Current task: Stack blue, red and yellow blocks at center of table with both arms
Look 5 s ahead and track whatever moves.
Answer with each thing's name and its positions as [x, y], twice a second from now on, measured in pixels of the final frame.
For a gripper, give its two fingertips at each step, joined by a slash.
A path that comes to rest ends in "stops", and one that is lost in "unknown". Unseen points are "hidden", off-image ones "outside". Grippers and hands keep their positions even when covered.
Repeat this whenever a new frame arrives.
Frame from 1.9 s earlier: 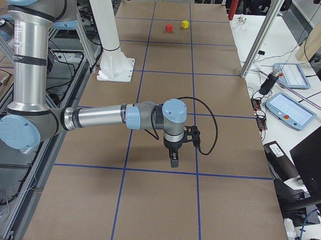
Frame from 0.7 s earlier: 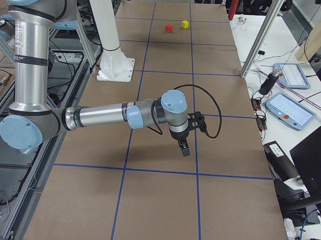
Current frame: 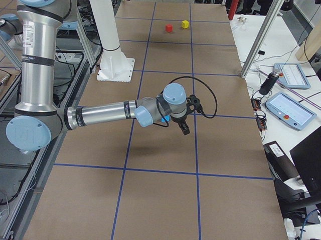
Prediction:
blue block: [165, 117] [165, 117] [165, 117] [165, 116] [168, 110] [175, 89] [179, 71] [176, 71] [173, 71] [173, 71] hidden
robot's right gripper: [177, 118]/[184, 132] [172, 111]/[175, 124] [165, 109]/[167, 120] [162, 111]/[164, 120] [165, 108]/[167, 114] [176, 85]/[177, 91] [178, 68]/[178, 72] [173, 67]/[173, 71] [172, 64]/[172, 71] [184, 56]/[184, 65] [198, 67]/[201, 77]

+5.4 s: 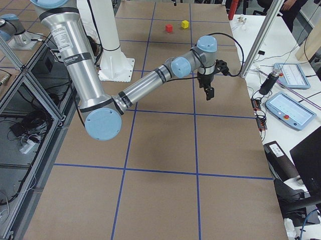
red block: [169, 28] [169, 28] [169, 28] [169, 29] [169, 29] [173, 32] [178, 36] [175, 48] [174, 56] [173, 64] [174, 65]
robot's left gripper: [181, 4]/[175, 7] [177, 12]/[171, 15] [174, 21]/[168, 25] [171, 26]/[165, 29] [170, 29]/[166, 31] [172, 31]/[169, 32] [180, 36]/[177, 38] [176, 48]/[175, 52] [175, 60]/[174, 64] [173, 64]/[173, 68] [174, 64]/[173, 68]
robot's right gripper: [201, 89]/[208, 100] [188, 126]/[196, 141] [177, 140]/[184, 156] [176, 142]/[182, 159] [175, 143]/[181, 160] [174, 145]/[180, 162] [171, 149]/[175, 166] [171, 151]/[173, 169] stops

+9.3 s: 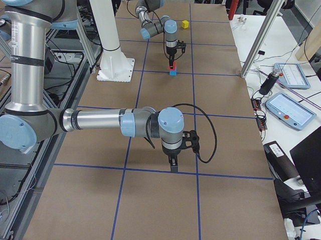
yellow block: [185, 24] [185, 24] [185, 24] [185, 24] [185, 24] [185, 24] [186, 24] [187, 23] [188, 22] [187, 27] [183, 40]
robot's left gripper: [173, 64]/[172, 69] [176, 56]/[174, 62] [182, 35]/[178, 41] [188, 20]/[182, 24] [189, 19]/[183, 22] [188, 21]/[182, 24] [188, 22]/[182, 25] [188, 23]/[184, 25] [190, 21]/[187, 23] [190, 22]/[188, 24] [183, 37]/[183, 40]

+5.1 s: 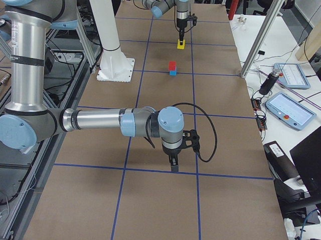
yellow block: [181, 44] [178, 51] [174, 57] [172, 60] stops
robot's left gripper: [182, 42]/[181, 45] [176, 55]/[176, 59] [174, 57]/[173, 61] [173, 58]/[172, 62] [173, 58]/[172, 62] [172, 58]/[172, 63] [173, 54]/[172, 61] [176, 37]/[172, 43] [182, 13]/[177, 18] outside/[176, 3] outside
robot's right gripper: [171, 150]/[174, 168] [171, 151]/[174, 169] [171, 151]/[174, 169] [171, 151]/[174, 169] [171, 151]/[174, 169] [171, 151]/[173, 169] [171, 151]/[174, 169] [168, 153]/[170, 171] [164, 156]/[166, 174] stops

